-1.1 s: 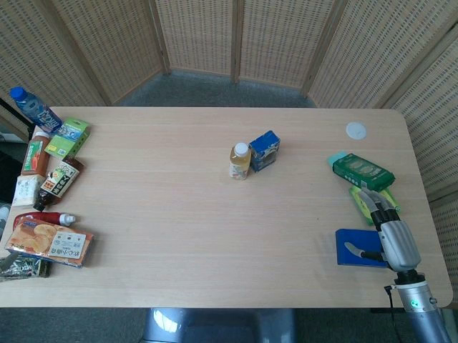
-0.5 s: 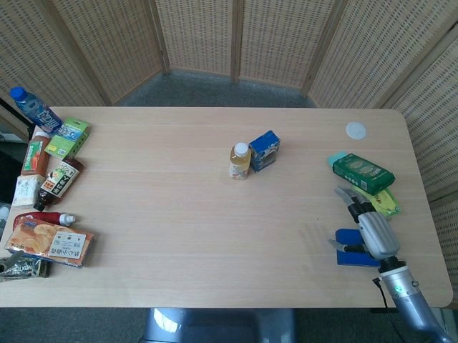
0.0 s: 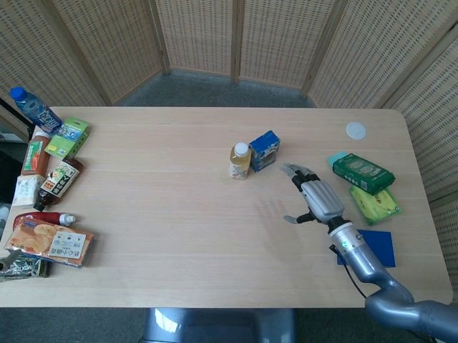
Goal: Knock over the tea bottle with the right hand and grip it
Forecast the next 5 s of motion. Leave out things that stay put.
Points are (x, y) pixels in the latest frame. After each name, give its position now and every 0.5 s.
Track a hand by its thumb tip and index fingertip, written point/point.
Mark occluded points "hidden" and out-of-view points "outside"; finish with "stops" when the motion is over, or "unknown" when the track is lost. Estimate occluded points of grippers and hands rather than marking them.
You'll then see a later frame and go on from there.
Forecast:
tea bottle with white cap: (240, 162) (240, 162) (240, 162) (240, 162) (240, 163) (241, 173) (242, 200) stops
left robot hand: (21, 250)/(8, 206) (23, 247)/(8, 205) (22, 247)/(8, 206) (27, 248)/(8, 207) (24, 247)/(8, 206) (25, 247)/(7, 203) (29, 249)/(5, 194) (32, 249)/(9, 195) (33, 250)/(10, 195) (35, 251)/(15, 197) (36, 252)/(16, 197)
right robot hand: (283, 217)/(279, 166) (256, 194)/(248, 146) (238, 196)/(229, 149) (258, 204)/(242, 154) (251, 182)/(241, 135) (257, 199)/(247, 152) (280, 228)/(270, 181) (273, 222)/(275, 174) (252, 228)/(263, 179) (247, 228)/(242, 183) (233, 233)/(226, 187)

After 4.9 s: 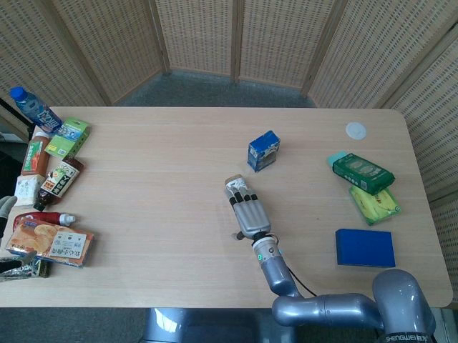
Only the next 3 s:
tea bottle with white cap: (243, 201) (243, 201) (243, 200) (244, 199) (245, 196) (242, 195) (233, 189)
right robot hand: (233, 235)/(225, 189) (236, 223)/(234, 179) (239, 219)/(241, 176) (242, 217)/(248, 176) (248, 214)/(253, 177) (243, 212)/(253, 184) (235, 209)/(243, 179)

